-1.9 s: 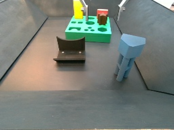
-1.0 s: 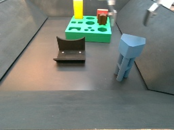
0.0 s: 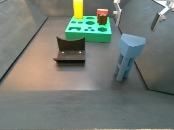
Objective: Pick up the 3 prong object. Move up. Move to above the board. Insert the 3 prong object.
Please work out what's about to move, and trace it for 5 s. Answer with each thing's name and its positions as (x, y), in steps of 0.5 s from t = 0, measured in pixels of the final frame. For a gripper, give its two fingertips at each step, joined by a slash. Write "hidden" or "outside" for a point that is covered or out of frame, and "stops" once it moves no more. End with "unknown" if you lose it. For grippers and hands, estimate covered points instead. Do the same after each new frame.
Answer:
blue three-prong object: (129, 55) (129, 55) (129, 55) (128, 55) (126, 54) (128, 54) (130, 51) (134, 36) (142, 19) (136, 10) (121, 5)
gripper: (119, 25)/(149, 29) (115, 29)/(144, 35) (116, 33)/(146, 39) (114, 44)/(141, 50) (121, 45)/(133, 48) (121, 46)/(134, 49) (123, 43)/(136, 45) (127, 28)/(141, 31) (141, 3)/(156, 6) outside outside

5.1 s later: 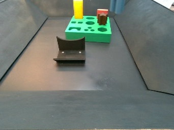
blue three-prong object: (118, 4) hidden hidden hidden (92, 1) (91, 2) (91, 3) (91, 5) (91, 7) (90, 10) (89, 11)
gripper: outside outside outside outside outside outside outside outside outside outside outside/(93, 0)

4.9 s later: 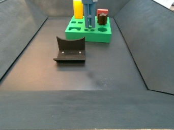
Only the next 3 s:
gripper: outside outside/(90, 1) (88, 1)/(91, 3) (88, 2)/(91, 4) (89, 2)/(92, 4) (90, 2)/(93, 4) (91, 4)/(94, 7)

